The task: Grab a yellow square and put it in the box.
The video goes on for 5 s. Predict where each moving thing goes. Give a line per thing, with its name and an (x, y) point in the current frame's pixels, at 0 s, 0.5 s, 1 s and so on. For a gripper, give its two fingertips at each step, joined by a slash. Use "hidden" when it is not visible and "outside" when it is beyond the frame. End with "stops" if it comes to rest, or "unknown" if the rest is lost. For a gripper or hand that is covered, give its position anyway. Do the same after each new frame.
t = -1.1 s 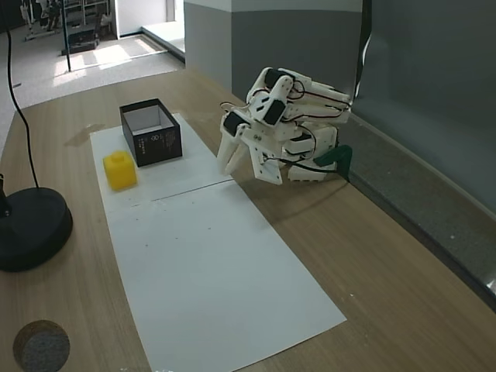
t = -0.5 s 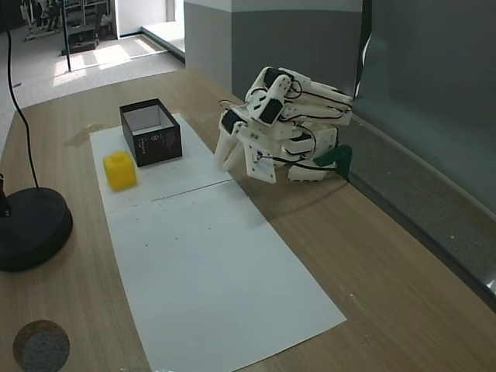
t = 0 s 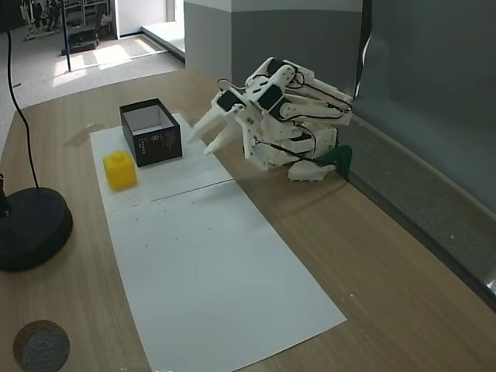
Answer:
yellow block: (120, 170) (120, 170) (120, 170) (120, 170) (120, 170) (111, 153) (107, 124) (126, 66) (146, 98) (146, 123) (147, 129)
gripper: (204, 155)/(191, 146) (185, 113)/(157, 91) (163, 149)/(126, 155) (143, 154)/(103, 159) (141, 167)/(103, 172) (135, 173)/(112, 176) (105, 112)/(83, 106) (140, 71)/(124, 62) (155, 109)/(139, 105) (159, 113)/(137, 109) (130, 93)/(129, 93)

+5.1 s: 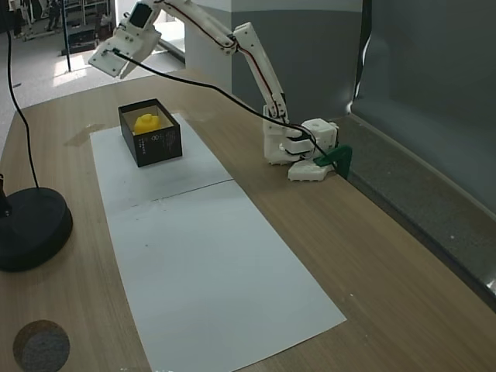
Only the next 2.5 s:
gripper: (118, 78)/(118, 78) (124, 22)/(124, 22) (204, 11)/(204, 11) (221, 50)/(221, 50) (194, 118)/(194, 118) (202, 168)/(202, 168)

